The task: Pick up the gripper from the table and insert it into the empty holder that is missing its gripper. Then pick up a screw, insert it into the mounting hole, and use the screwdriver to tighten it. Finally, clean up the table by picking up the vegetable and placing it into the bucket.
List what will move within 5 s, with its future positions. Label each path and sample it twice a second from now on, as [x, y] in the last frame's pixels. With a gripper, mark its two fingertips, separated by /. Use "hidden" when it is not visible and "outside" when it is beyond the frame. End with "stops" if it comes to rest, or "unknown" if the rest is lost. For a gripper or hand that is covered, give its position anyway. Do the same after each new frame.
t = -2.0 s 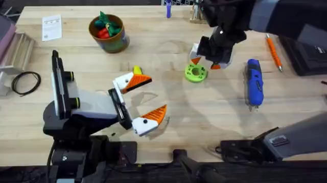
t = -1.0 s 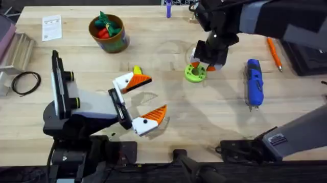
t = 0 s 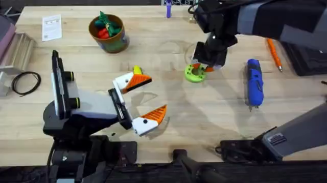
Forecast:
small black screw: [202, 69] [201, 69] [200, 69] [206, 60] [209, 42] hidden hidden hidden hidden hidden hidden
right gripper: [196, 68]/[205, 71] [198, 68]/[204, 70] [199, 68]/[202, 69] [205, 59]/[208, 60] [208, 41]/[212, 41] [193, 38]/[196, 39] [172, 41]/[175, 42] [152, 43]/[154, 44] [142, 60]/[145, 62] [141, 66]/[144, 67] [133, 71]/[136, 72]

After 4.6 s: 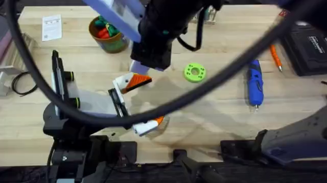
right gripper: [142, 67]/[145, 68] [131, 73]/[134, 73] [128, 76]/[131, 76] [128, 75]/[131, 76] [127, 77]/[130, 77] [127, 77]/[130, 78] [127, 78]/[130, 79] stops

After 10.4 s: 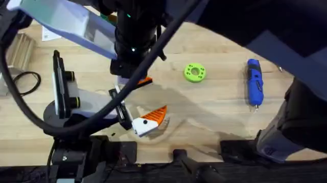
right gripper: [126, 80]/[129, 80] [128, 81]/[131, 82] [127, 80]/[130, 81] [126, 80]/[130, 81] [126, 80]/[129, 81] [126, 80]/[129, 81] [126, 80]/[129, 81] [127, 79]/[128, 83] [134, 68]/[128, 90] [150, 52]/[142, 83] [185, 48]/[199, 57]

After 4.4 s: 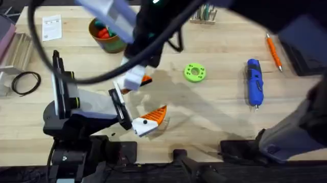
small black screw: hidden hidden [127, 81] [127, 81] [130, 89] [133, 94] stops
left gripper: [152, 80]/[167, 105] [152, 80]/[167, 105] [152, 80]/[167, 105] [152, 80]/[167, 105] [156, 86]/[162, 97] [158, 90]/[159, 92] stops
right gripper: [143, 53]/[130, 88] [178, 49]/[188, 62] [213, 45]/[245, 36] [237, 47]/[273, 44] [244, 48]/[279, 47] [248, 53]/[281, 56] [249, 63]/[278, 68] [241, 71]/[267, 78] [239, 76]/[266, 81] stops

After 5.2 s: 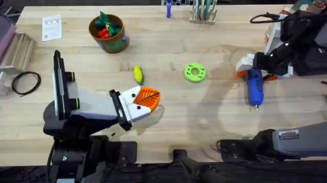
blue electric screwdriver: [255, 83] [253, 78] [252, 72] [240, 36] [218, 2] [178, 3] [161, 6] [138, 23] [126, 33] [131, 32] [129, 36]
right gripper: [239, 76]/[264, 80] [243, 69]/[262, 73] [246, 61]/[261, 66] outside outside outside outside outside [118, 4]/[115, 21] [124, 3]/[122, 19] [121, 10]/[119, 28]

